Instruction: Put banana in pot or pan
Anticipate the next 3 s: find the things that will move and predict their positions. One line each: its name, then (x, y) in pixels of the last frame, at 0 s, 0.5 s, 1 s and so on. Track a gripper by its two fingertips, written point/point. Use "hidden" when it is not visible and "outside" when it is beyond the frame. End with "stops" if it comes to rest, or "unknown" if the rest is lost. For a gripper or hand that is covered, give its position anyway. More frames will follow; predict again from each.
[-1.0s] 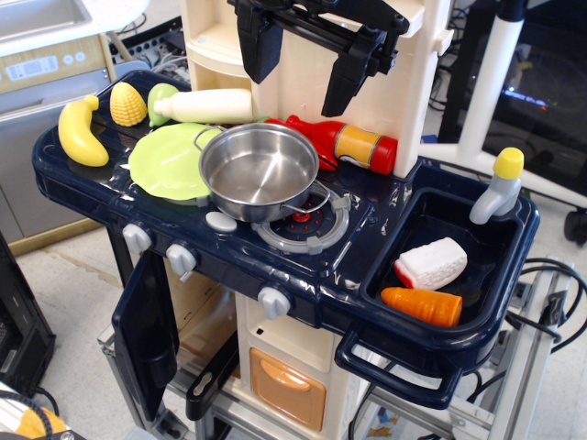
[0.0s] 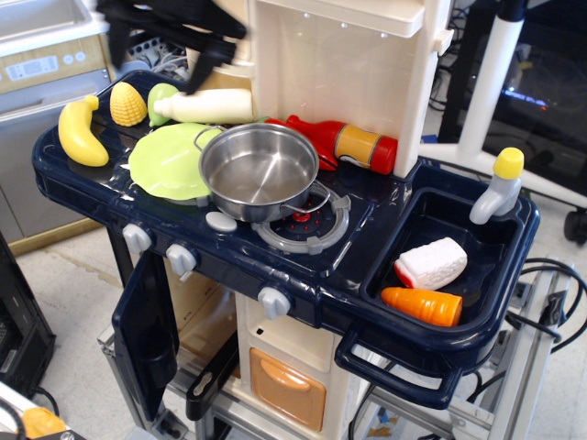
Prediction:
yellow toy banana: (79, 133) (79, 133) (79, 133) (76, 131) (61, 109) (171, 92) (266, 115)
black robot gripper: (116, 69)/(190, 94) (55, 101)/(123, 114) (35, 125)/(96, 130) (46, 136)/(92, 134) (30, 111)/(79, 108) (132, 94)/(177, 92) (227, 126)/(267, 114)

